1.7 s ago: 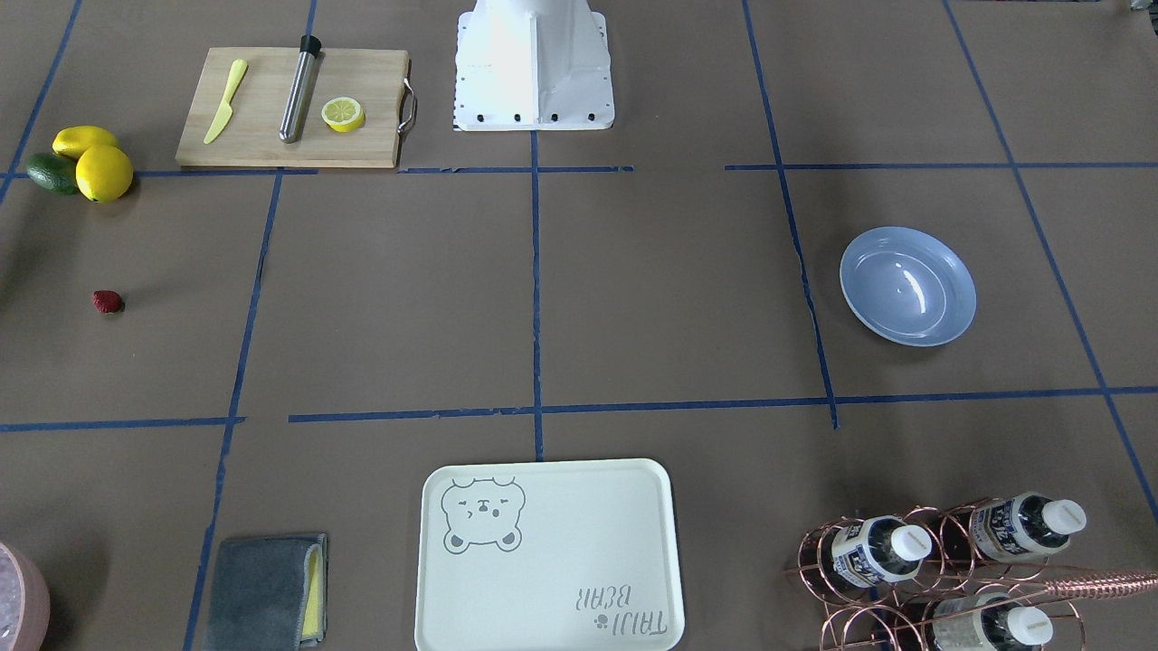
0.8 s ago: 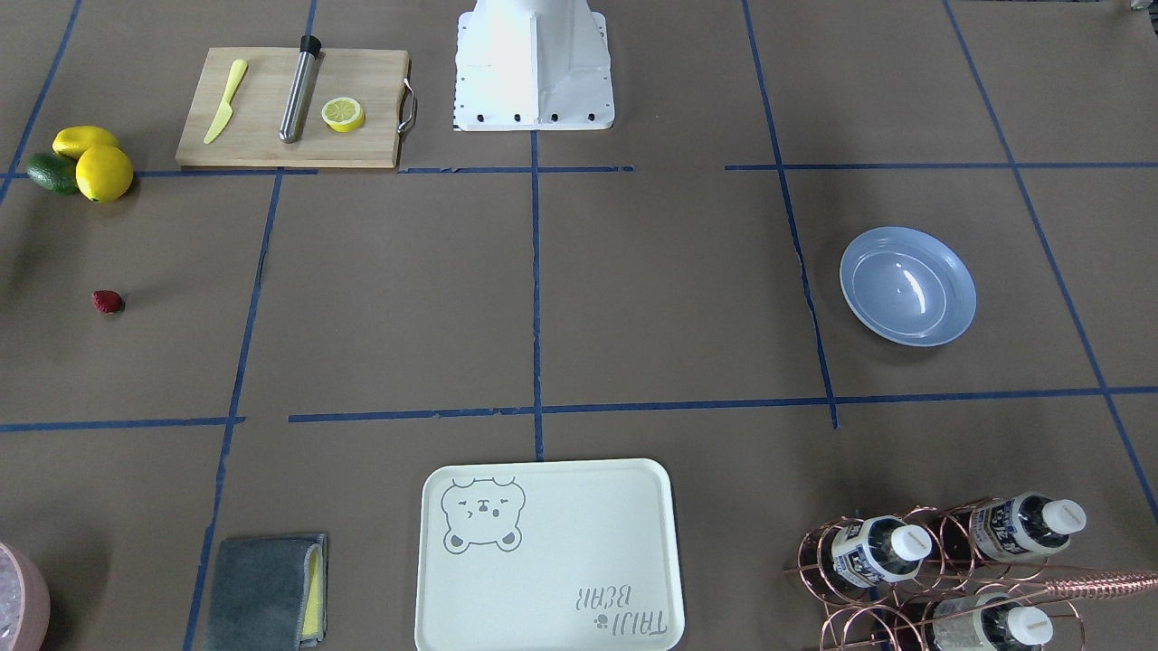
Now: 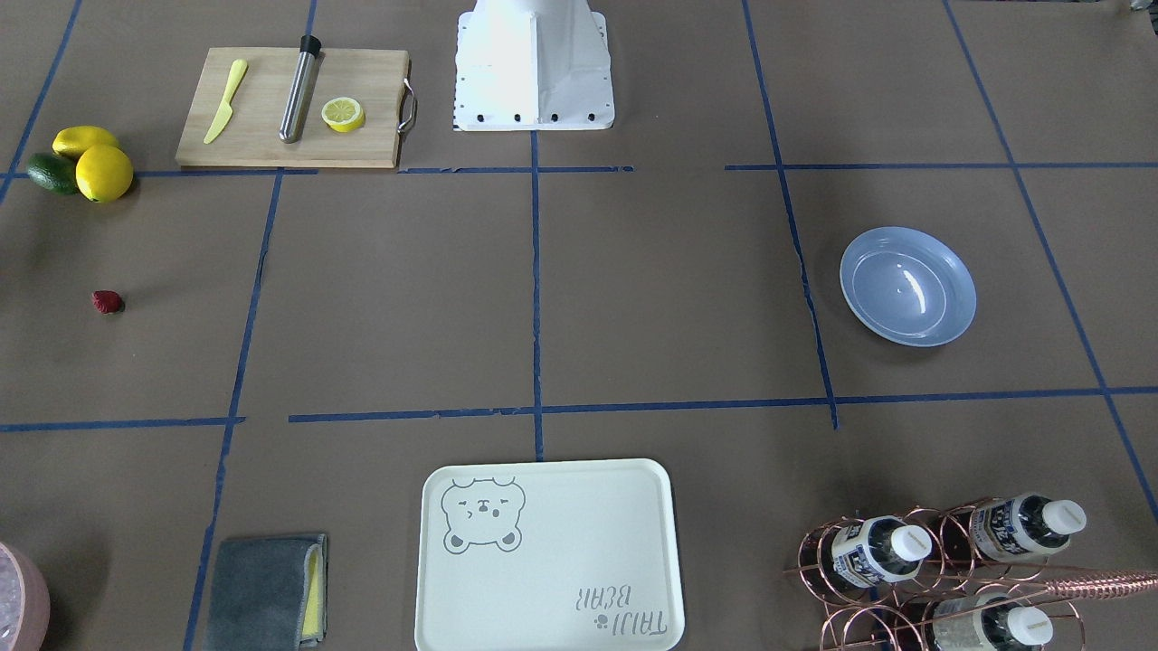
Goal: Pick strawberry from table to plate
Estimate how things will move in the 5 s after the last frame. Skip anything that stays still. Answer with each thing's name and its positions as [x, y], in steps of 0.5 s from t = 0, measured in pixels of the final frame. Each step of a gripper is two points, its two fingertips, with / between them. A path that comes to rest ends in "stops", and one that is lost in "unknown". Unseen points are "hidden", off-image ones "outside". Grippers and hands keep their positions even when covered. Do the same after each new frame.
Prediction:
blue plate: [908, 286] [908, 286] [908, 286] [903, 284] [874, 274] [845, 264] [765, 272] [660, 288] [606, 292] [572, 291] [539, 289]
robot's left gripper: outside outside/[1154, 259] [1089, 309]/[1033, 285] [988, 308]/[958, 297] [961, 302]/[947, 298] [923, 283]/[921, 282] [816, 301]/[814, 300] [640, 316]/[637, 315] [604, 306]/[602, 305] [607, 304]/[601, 301] [654, 308]/[606, 288]

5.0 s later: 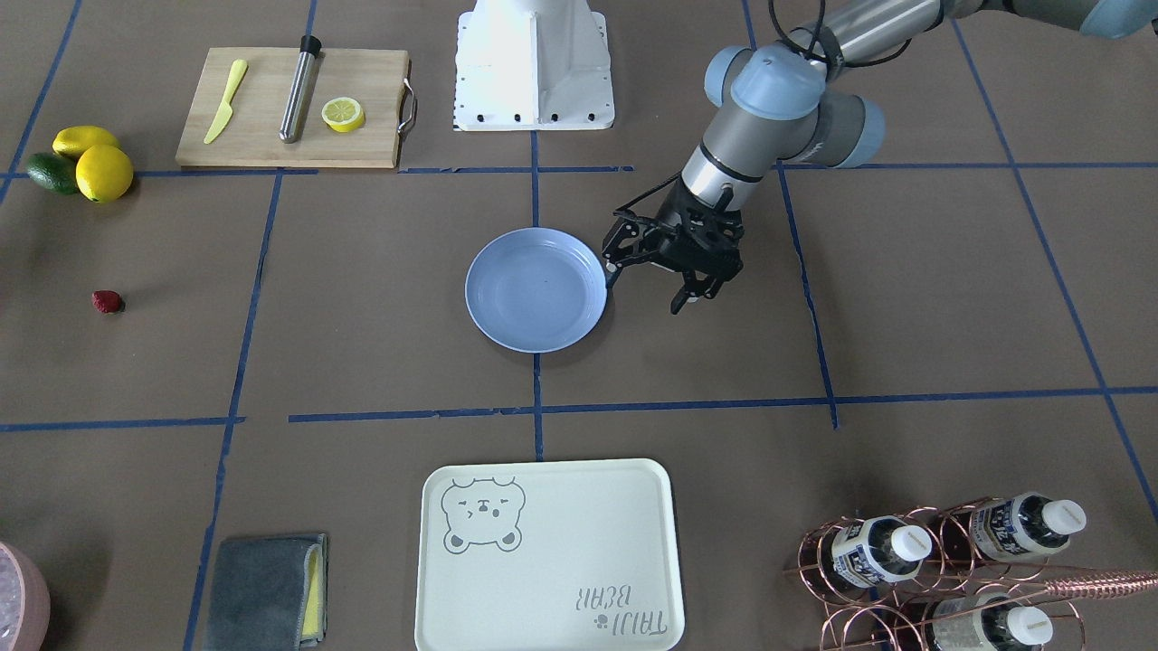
red strawberry: [109, 302] [109, 302] [109, 302] [109, 302] [109, 302] [109, 302] [109, 302] [109, 302] [126, 300] [244, 284] [414, 291]
robot's left gripper: [665, 308]/[613, 287] [935, 339]/[855, 310] outside outside stops
robot's right gripper: outside outside [1, 257]/outside [56, 248]/outside [102, 270]/[29, 287] [138, 301]/[68, 319] [134, 302]/[71, 317] [125, 304]/[83, 314] [129, 303]/[101, 310] [258, 289]/[235, 296] [471, 283]/[448, 285]

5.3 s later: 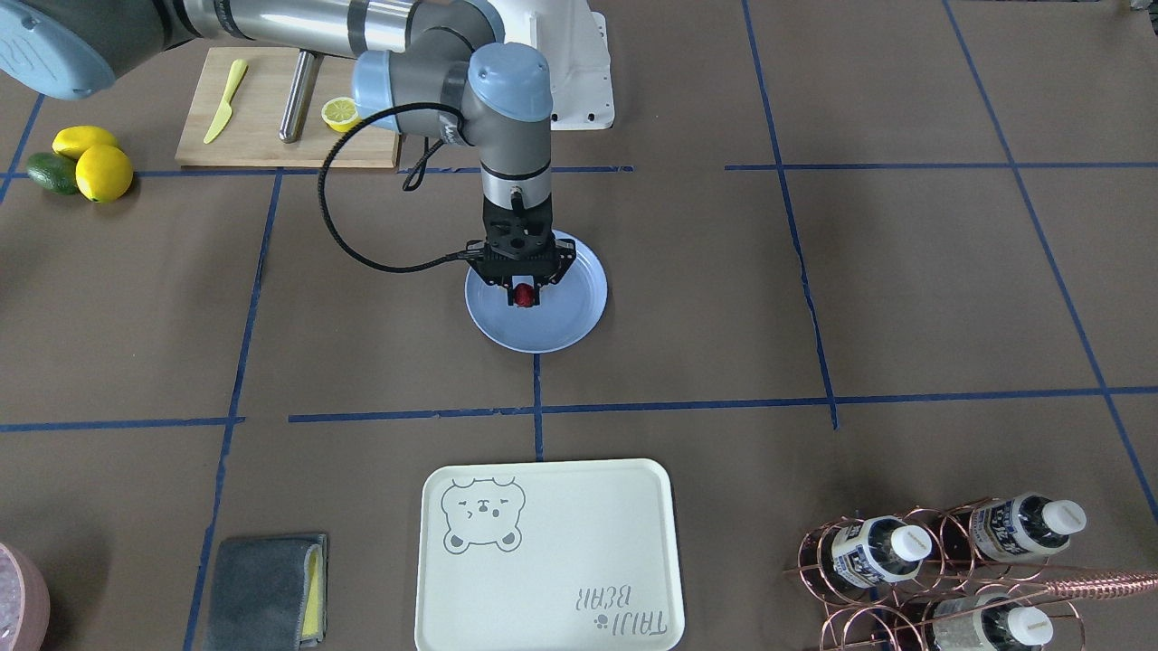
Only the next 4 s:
robot's right gripper: [534, 303]/[513, 304] [551, 310]/[531, 311] [568, 300]/[525, 302] [519, 296]/[446, 302] [225, 348]/[132, 373] outside outside stops

